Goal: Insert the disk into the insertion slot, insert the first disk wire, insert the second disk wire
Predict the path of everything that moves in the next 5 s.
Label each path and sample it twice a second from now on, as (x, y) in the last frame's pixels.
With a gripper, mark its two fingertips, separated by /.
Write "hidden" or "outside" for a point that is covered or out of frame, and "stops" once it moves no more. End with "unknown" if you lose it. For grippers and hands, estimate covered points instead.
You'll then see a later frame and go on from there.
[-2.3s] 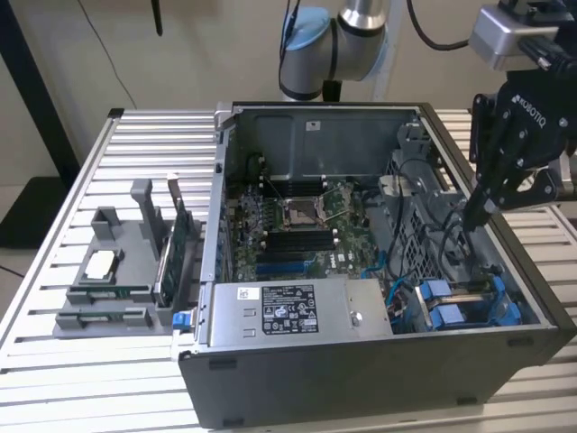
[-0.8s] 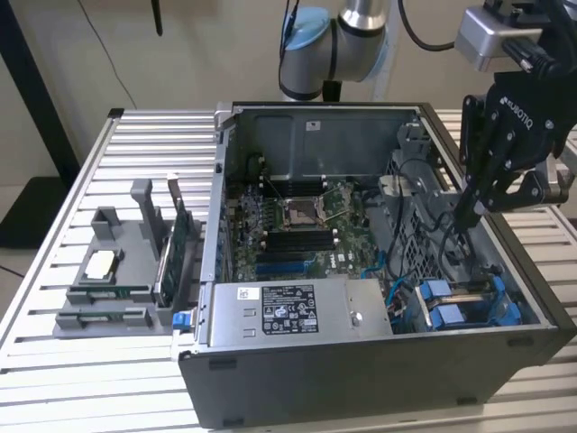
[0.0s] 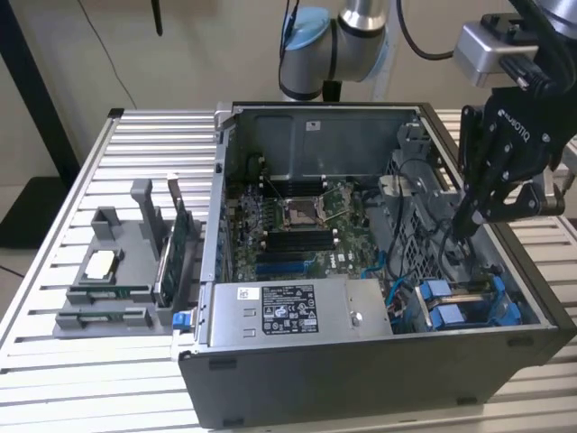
black disk cable with connector: (444, 222) (443, 226) (443, 227) (443, 228) (443, 229) (443, 230) (445, 233) (446, 235) (449, 237) (451, 239) (453, 242)
black Robotiq gripper: (456, 238)/(458, 230) (455, 244)/(457, 236) (455, 246)/(457, 238) (455, 247)/(457, 239) (455, 249)/(457, 241) (455, 251)/(457, 243) (456, 254)/(458, 246) (457, 259)/(459, 251) (460, 266)/(462, 257) (464, 272)/(466, 264) (467, 280)/(468, 270)

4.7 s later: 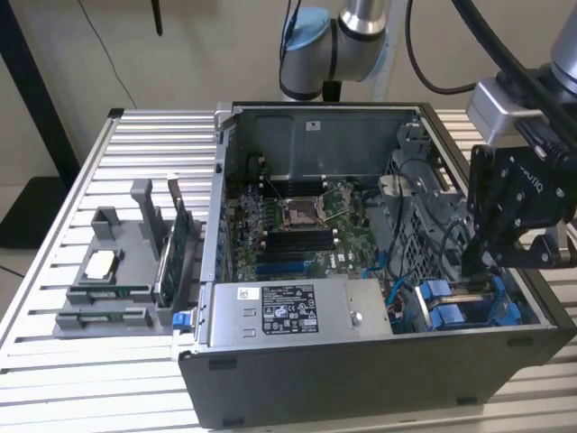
black Robotiq gripper: (465, 275)/(467, 266) (468, 282)/(469, 273) (470, 287)/(471, 277) (470, 287)/(471, 277) (469, 287)/(470, 278) (468, 286)/(469, 276) (465, 282)/(466, 272) stops

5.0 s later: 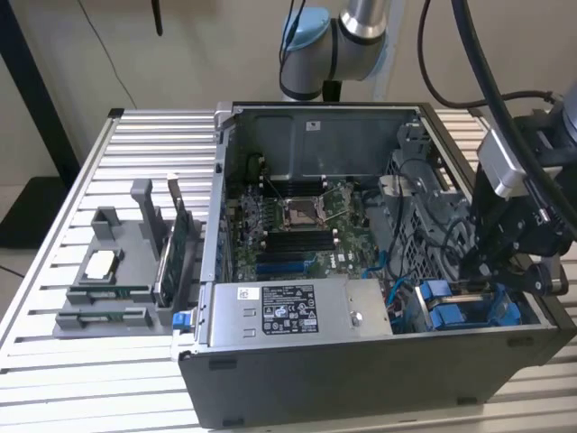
black Robotiq gripper: (463, 280)/(463, 271) (464, 281)/(465, 272) (464, 282)/(465, 273) (464, 283)/(465, 274) (464, 283)/(465, 274) (464, 284)/(465, 275) (465, 283)/(466, 274) (469, 277)/(468, 266) (473, 272)/(471, 258) (477, 266)/(474, 251) (481, 261)/(476, 243)

